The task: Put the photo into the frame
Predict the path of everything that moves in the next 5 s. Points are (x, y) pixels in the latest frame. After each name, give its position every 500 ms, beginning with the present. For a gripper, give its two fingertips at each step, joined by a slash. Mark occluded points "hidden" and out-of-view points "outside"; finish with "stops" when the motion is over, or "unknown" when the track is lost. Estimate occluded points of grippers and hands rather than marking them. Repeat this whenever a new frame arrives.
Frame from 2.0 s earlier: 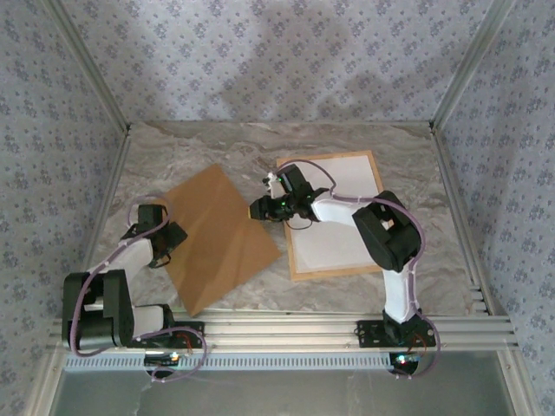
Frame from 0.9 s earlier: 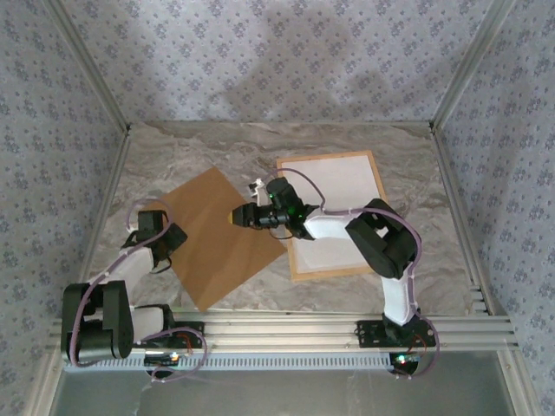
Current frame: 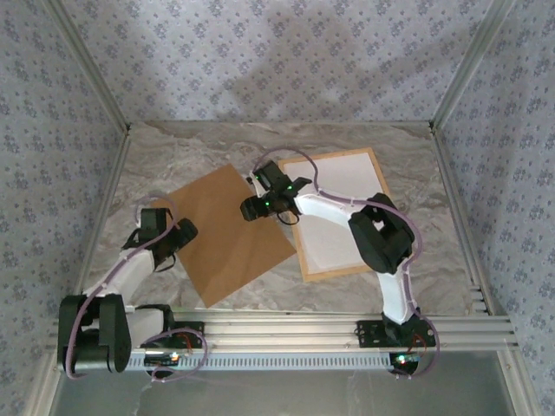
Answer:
robot's left gripper: (168, 248)/(190, 230) (172, 251)/(192, 234) (172, 251)/(192, 233) (172, 251)/(192, 233) (172, 251)/(192, 233) (173, 250)/(190, 231) (172, 250)/(190, 230) (173, 250)/(190, 231) (179, 247)/(199, 230) stops
robot's right gripper: (246, 212)/(262, 207) (251, 211)/(268, 206) (248, 215)/(263, 211) (253, 215)/(264, 215) (250, 198)/(257, 199) (247, 190)/(253, 192) (241, 185)/(247, 187) (238, 203)/(248, 206) (249, 197)/(266, 195) (255, 208)/(273, 204) (254, 211)/(269, 208)

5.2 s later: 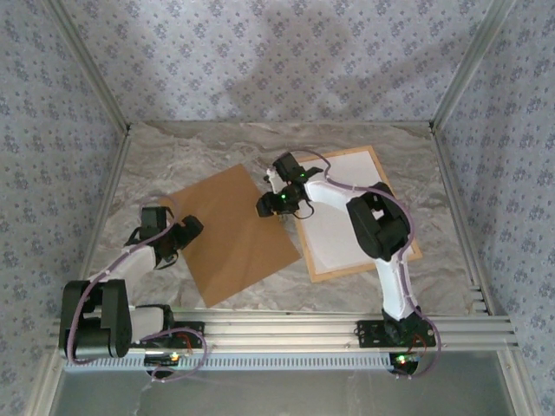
brown backing board: (229, 229) (224, 222) (221, 222) (221, 222) (225, 222) (287, 181) (359, 143) (377, 141) (374, 145) (353, 157) (324, 181)
wooden picture frame: (346, 210) (346, 210) (346, 210) (346, 210) (346, 210) (346, 210) (346, 210) (346, 210) (343, 210) (320, 215) (305, 219)
robot's left gripper: (181, 247)/(200, 228) (181, 246)/(198, 225) (182, 243)/(197, 221) (182, 243)/(197, 221) (182, 243)/(197, 222) (195, 220)/(210, 205) (255, 224)/(277, 221) (285, 221)/(304, 224) (287, 223)/(302, 225) (253, 225)/(267, 225) (220, 216)/(238, 211)
robot's right gripper: (259, 214)/(271, 213) (256, 196)/(264, 196) (246, 199)/(253, 200) (243, 199)/(249, 199) (252, 197)/(252, 197) (314, 166)/(314, 166) (408, 142)/(409, 142) (414, 144)/(414, 145) (412, 148)/(412, 148) (387, 151)/(388, 152) (356, 176)/(357, 176)

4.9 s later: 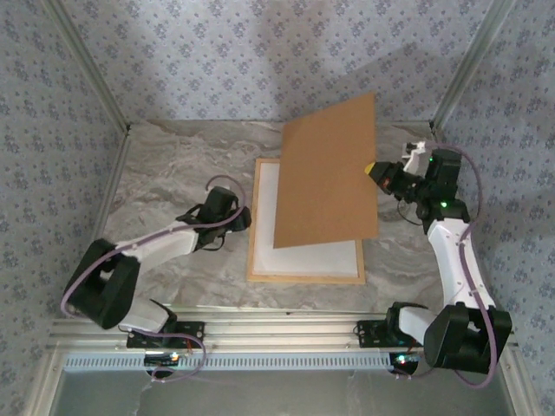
brown backing board: (328, 176) (311, 204) (308, 207) (306, 208) (303, 214) (301, 216) (301, 218) (300, 218) (300, 218) (297, 220) (294, 223)
wooden picture frame: (305, 219) (305, 219) (305, 219) (304, 219) (302, 218) (301, 218) (301, 218) (300, 219) (300, 219) (297, 221) (294, 224)
robot's left gripper: (228, 219)/(245, 216) (205, 221)/(222, 214) (205, 225)/(223, 218) (206, 227)/(224, 219) (212, 230)/(232, 222) (223, 225)/(243, 218) (225, 222)/(246, 215) (237, 206)/(258, 201) (243, 196)/(264, 191) (246, 196)/(266, 191) (240, 199)/(257, 194)
robot's right gripper: (366, 169)/(366, 169) (346, 192)/(346, 193) (343, 195)/(344, 195) (342, 199)/(343, 200) (339, 207)/(344, 212) (331, 213)/(345, 219) (336, 210)/(353, 214) (339, 190)/(360, 194) (334, 185)/(353, 191) (331, 196)/(349, 204) (335, 196)/(354, 201)

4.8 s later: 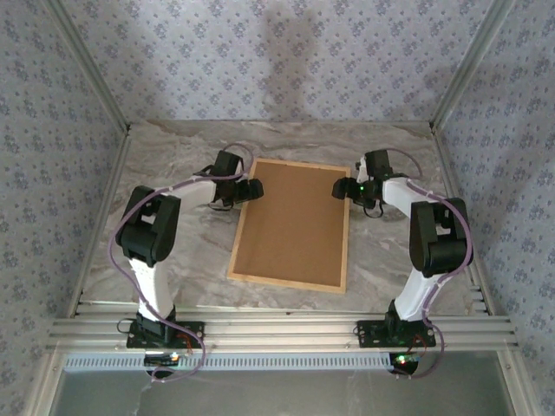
robot's left gripper: (240, 198)/(259, 193) (241, 203)/(254, 200) (241, 205)/(248, 205) (238, 210)/(245, 209) stops
robot's right gripper: (335, 193)/(354, 200) (333, 199)/(349, 204) (330, 198)/(345, 202) (341, 183)/(354, 185) (340, 184)/(351, 185) (339, 184)/(349, 185) (337, 184)/(348, 184) (336, 184)/(350, 183) (333, 184)/(349, 182) (336, 180)/(350, 178) (339, 183)/(351, 181)

